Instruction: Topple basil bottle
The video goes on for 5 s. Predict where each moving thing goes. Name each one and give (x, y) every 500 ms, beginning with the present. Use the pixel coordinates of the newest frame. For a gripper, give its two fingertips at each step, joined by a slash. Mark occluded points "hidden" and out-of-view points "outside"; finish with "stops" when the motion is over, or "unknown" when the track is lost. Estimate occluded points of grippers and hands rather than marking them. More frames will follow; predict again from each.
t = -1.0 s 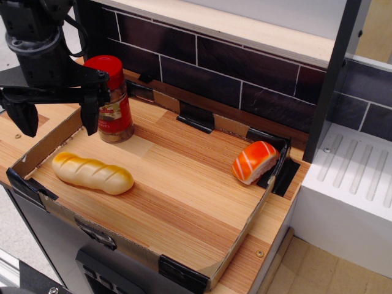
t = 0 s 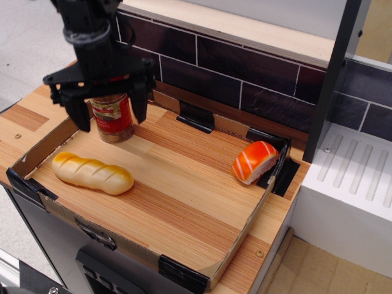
basil bottle with red cap: (110, 100) (109, 99) (108, 97) (105, 96) (102, 95) (107, 95) (130, 98) (149, 102) (148, 125) (149, 126) (151, 132)
black robot gripper: (86, 130)/(141, 121) (89, 105)/(141, 93) (82, 85)/(130, 71) (77, 82)/(125, 68) (72, 80)/(119, 64) (80, 85)/(125, 69) (105, 98)/(150, 80) (134, 118)/(178, 96) (146, 156)/(186, 132) (147, 158)/(188, 133) (153, 166)/(193, 144)

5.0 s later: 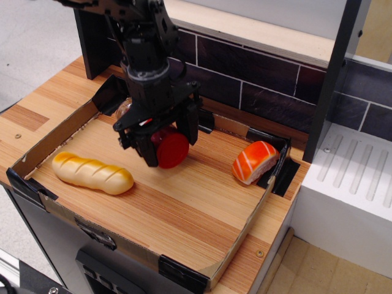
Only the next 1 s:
black robot gripper: (153, 166)/(193, 144) (149, 159)/(193, 137) (146, 143)/(192, 123)

